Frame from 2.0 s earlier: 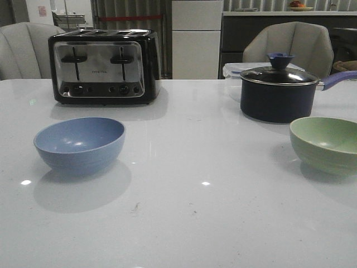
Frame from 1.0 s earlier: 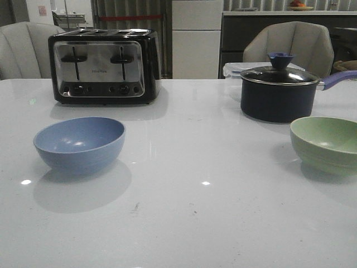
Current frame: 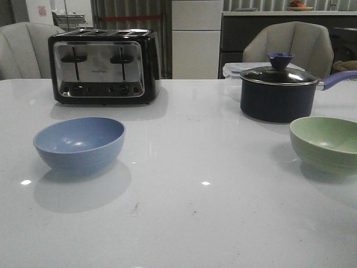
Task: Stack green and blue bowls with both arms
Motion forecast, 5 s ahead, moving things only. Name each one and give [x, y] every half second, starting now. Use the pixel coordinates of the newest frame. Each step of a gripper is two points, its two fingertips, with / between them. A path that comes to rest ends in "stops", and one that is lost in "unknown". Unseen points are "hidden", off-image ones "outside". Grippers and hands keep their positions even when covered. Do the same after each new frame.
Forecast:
green bowl: [333, 146] [333, 146] [333, 146] [333, 146] [332, 142] [329, 133] [284, 121] [213, 162] [186, 179] stops
robot's right gripper: outside outside outside outside outside outside [285, 114]/[296, 114] [212, 166]/[222, 164] [216, 173]/[235, 167] [233, 87]/[256, 84] outside

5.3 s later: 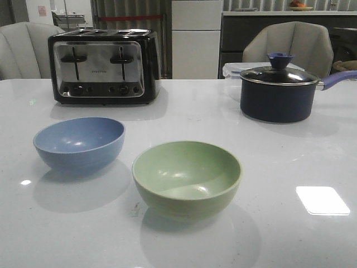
blue bowl: [79, 146] [79, 146] [79, 146] [77, 146] [76, 119] [118, 80] [180, 129] [186, 149] [189, 165] stops
robot's left gripper: outside outside [22, 126]/[57, 126] [41, 150]/[60, 150] [41, 131]/[49, 131] [91, 73]/[99, 74] [146, 118]/[153, 120] [156, 148]/[163, 149] [148, 152]/[173, 157] [112, 43]/[142, 44] outside

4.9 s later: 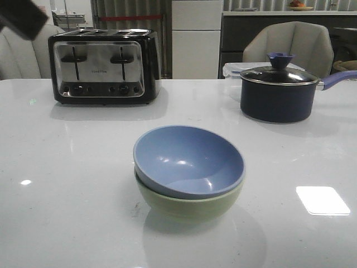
robot's left gripper: outside/[28, 37] outside outside outside outside outside outside outside stops

